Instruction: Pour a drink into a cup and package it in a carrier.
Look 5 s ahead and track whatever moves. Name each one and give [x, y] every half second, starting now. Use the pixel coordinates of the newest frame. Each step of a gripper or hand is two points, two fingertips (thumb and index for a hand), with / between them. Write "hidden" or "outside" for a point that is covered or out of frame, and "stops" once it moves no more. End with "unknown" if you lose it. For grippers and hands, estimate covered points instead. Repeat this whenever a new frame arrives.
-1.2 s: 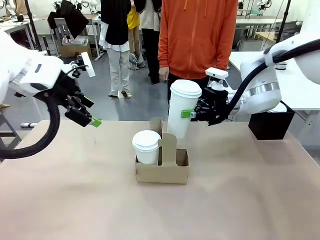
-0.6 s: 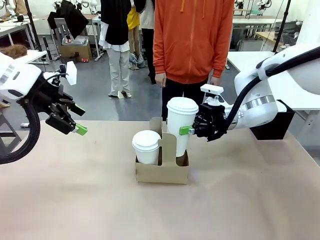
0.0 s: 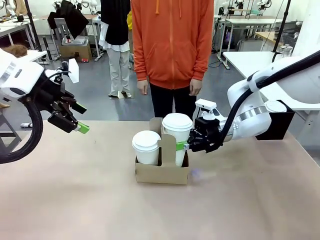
white lidded paper cup: [177, 140] [177, 146] [178, 150] [178, 151] [178, 151] [178, 151] [178, 151] [178, 151] [178, 151] [182, 147] [199, 116]
white lidded paper cup: [147, 151] [147, 151] [147, 151] [147, 151] [147, 151] [147, 151] [147, 151] [147, 151] [147, 151] [150, 148] [183, 120]
brown cardboard cup carrier: [162, 157] [162, 157] [162, 157] [162, 157] [162, 157] [162, 157] [162, 157] [162, 157] [162, 157] [163, 154] [189, 125]
hand on the left: [146, 94]/[143, 95] [142, 96]/[139, 97] [142, 100]/[138, 101] [148, 107]/[145, 108] [139, 115]/[136, 116] [130, 121]/[126, 124] [131, 121]/[128, 124] [133, 121]/[130, 124] [160, 110]/[151, 120] [170, 120]/[164, 125] [195, 95]/[194, 97]
hand on the right: [191, 92]/[190, 95] [190, 94]/[190, 97] [191, 104]/[190, 107] [202, 110]/[201, 112] [198, 112]/[196, 116] [188, 115]/[187, 119] [190, 117]/[190, 120] [191, 119]/[193, 122] [200, 117]/[199, 120] [200, 104]/[199, 108] outside
robot's right gripper: [164, 137]/[175, 145] [164, 145]/[174, 155] [166, 150]/[177, 162] [174, 147]/[185, 161] [200, 144]/[209, 157] [246, 143]/[247, 151] [254, 140]/[251, 145] stops

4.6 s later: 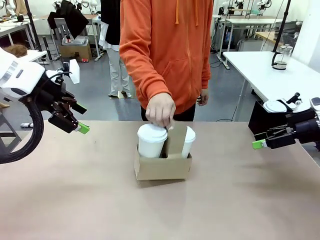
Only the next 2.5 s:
white lidded paper cup: [182, 146] [203, 109] [233, 81] [264, 66] [281, 61] [285, 61]
white lidded paper cup: [150, 148] [192, 114] [237, 86] [278, 67] hidden hidden
brown cardboard cup carrier: [163, 154] [196, 118] [234, 89] [269, 70] [287, 64] [290, 63]
hand on the left: [171, 124]/[166, 127] [201, 88]/[202, 89] [241, 64]/[244, 64] [278, 51]/[281, 52] [298, 48]/[302, 48] [290, 54]/[291, 58]

